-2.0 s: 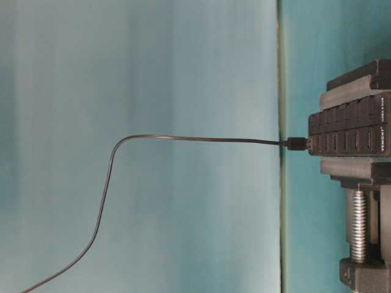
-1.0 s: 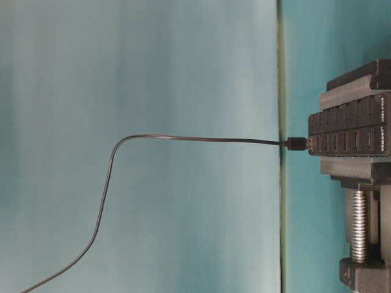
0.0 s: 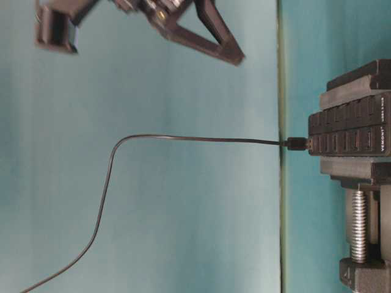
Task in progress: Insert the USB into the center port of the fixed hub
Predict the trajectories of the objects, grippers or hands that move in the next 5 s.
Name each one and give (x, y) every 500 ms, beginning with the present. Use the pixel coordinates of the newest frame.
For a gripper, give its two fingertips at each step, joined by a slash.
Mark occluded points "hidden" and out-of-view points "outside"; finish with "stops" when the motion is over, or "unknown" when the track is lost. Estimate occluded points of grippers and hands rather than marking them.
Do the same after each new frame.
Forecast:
black USB plug with cable: (298, 144) (298, 144) (298, 144) (298, 144) (298, 144) (298, 144) (298, 144) (284, 146) (267, 148) (258, 148) (258, 149)
black robot gripper: (241, 61)/(239, 59) (262, 94)/(261, 92) (270, 116)/(270, 114) (280, 131)/(280, 128) (289, 141)/(288, 137) (290, 144)/(290, 140) (291, 148)/(291, 143) (275, 151)/(276, 146) (256, 154)/(257, 148) (246, 154)/(247, 149) (245, 156)/(247, 150)

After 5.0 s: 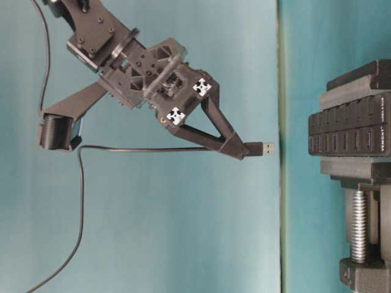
black USB plug with cable: (258, 149) (262, 151) (279, 144) (301, 146) (314, 142) (316, 144) (319, 143) (322, 142) stops
black robot gripper: (245, 156)/(247, 150) (249, 157)/(250, 152) (265, 150)/(267, 145) (286, 153)/(288, 147) (299, 149)/(301, 143) (302, 151)/(303, 145) (304, 150)/(306, 145) (310, 148)/(312, 142) (311, 149)/(312, 144) (312, 150)/(313, 145) (315, 150)/(316, 144)

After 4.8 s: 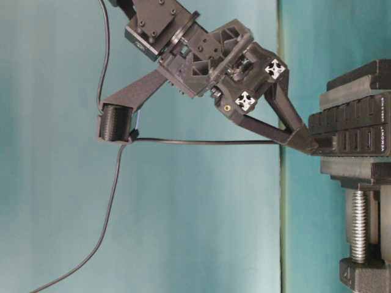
black robot gripper: (314, 150)/(315, 143) (318, 150)/(318, 144) (316, 151)/(317, 144) (317, 155)/(316, 141) (321, 160)/(316, 137) (311, 149)/(307, 129) (281, 124)/(282, 110) (250, 98)/(257, 91) (238, 76)/(246, 67) (230, 53)/(238, 42) (222, 31)/(230, 17)

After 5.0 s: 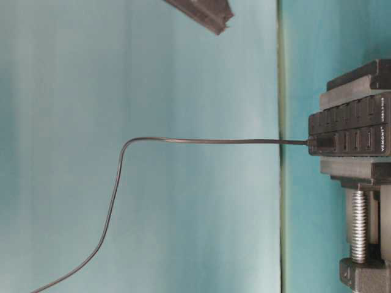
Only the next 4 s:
black robot gripper: (222, 31)/(230, 16) (225, 29)/(235, 13) (229, 26)/(241, 9) (233, 23)/(246, 5) (233, 23)/(246, 5) (235, 22)/(248, 4) stops

